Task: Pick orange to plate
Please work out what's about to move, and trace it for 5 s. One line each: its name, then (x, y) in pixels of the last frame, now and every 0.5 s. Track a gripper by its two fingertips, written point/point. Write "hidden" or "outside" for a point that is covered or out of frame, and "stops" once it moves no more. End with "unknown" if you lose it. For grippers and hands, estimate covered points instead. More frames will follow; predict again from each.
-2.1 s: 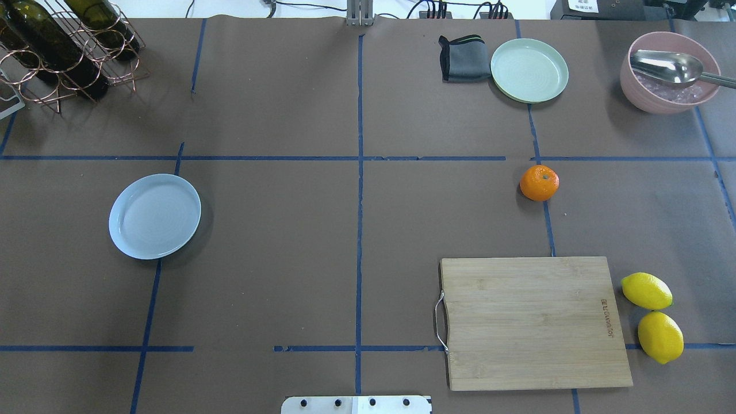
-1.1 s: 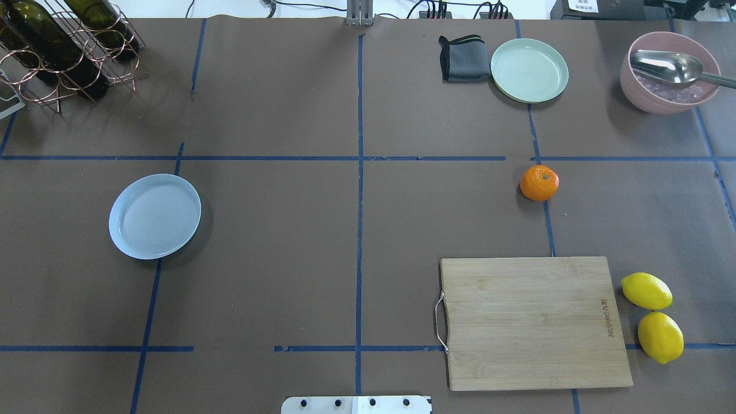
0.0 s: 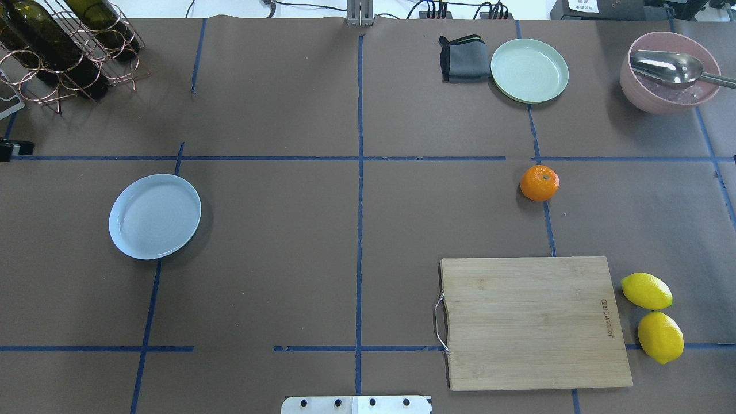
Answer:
light blue plate: (155, 216) (155, 216) (155, 216) (155, 216) (156, 217) (159, 218) (186, 215) (235, 205) (292, 198) (349, 192) (361, 191)
robot's left gripper: outside/(28, 147) (60, 179)/(98, 187) (84, 202)/(119, 207) (93, 208)/(127, 212) (104, 210)/(126, 213) (118, 211)/(119, 211) (138, 208)/(139, 209) (214, 168)/(215, 168) (304, 166)/(305, 166) (319, 183)/(320, 183) (302, 179)/(320, 180)

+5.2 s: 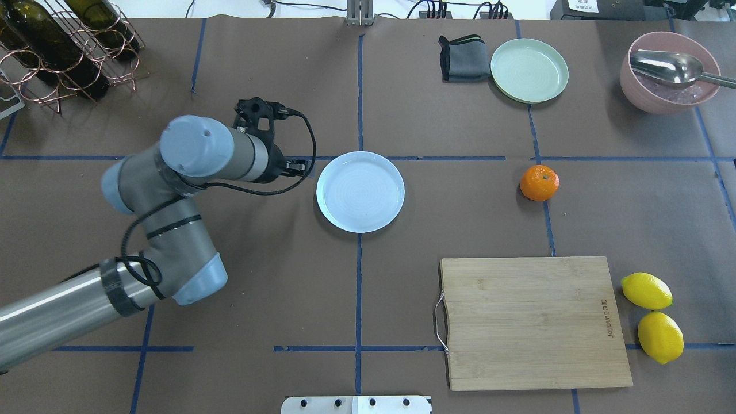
orange: (539, 183) (539, 183) (539, 183) (539, 183) (539, 183) (539, 183) (539, 183) (539, 183) (539, 183) (512, 175) (467, 172)
robot's left gripper: (281, 169)/(308, 172) (169, 121)/(213, 128) (11, 84)/(56, 105) outside outside outside stops
robot's right gripper: (728, 165)/outside (713, 156)/outside (707, 149)/outside (677, 144)/(711, 133) (617, 154)/(652, 143) (542, 163)/(579, 153) (516, 172)/(552, 161) (514, 183)/(550, 172) (517, 186)/(550, 175) (501, 178)/(531, 170) (419, 164)/(452, 159)

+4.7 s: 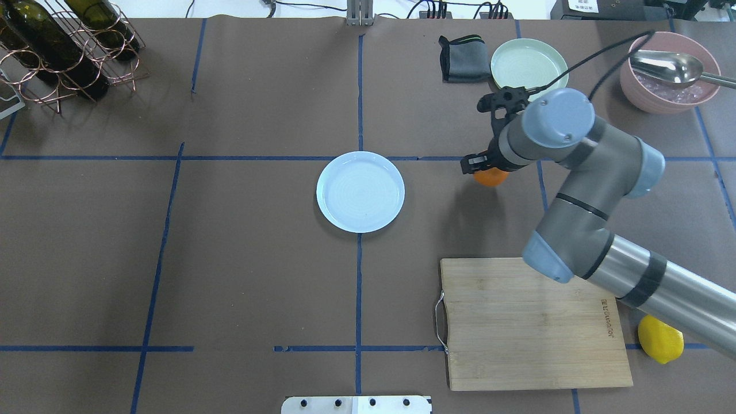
orange: (491, 169) (444, 176) (398, 182) (361, 187) stops
robot's right gripper: (467, 169)/(498, 162) (373, 163)/(406, 161) (346, 181)/(378, 179) (344, 186)/(381, 183) (352, 166)/(392, 161) (448, 129)/(489, 116) (612, 96)/(649, 71) outside outside outside outside

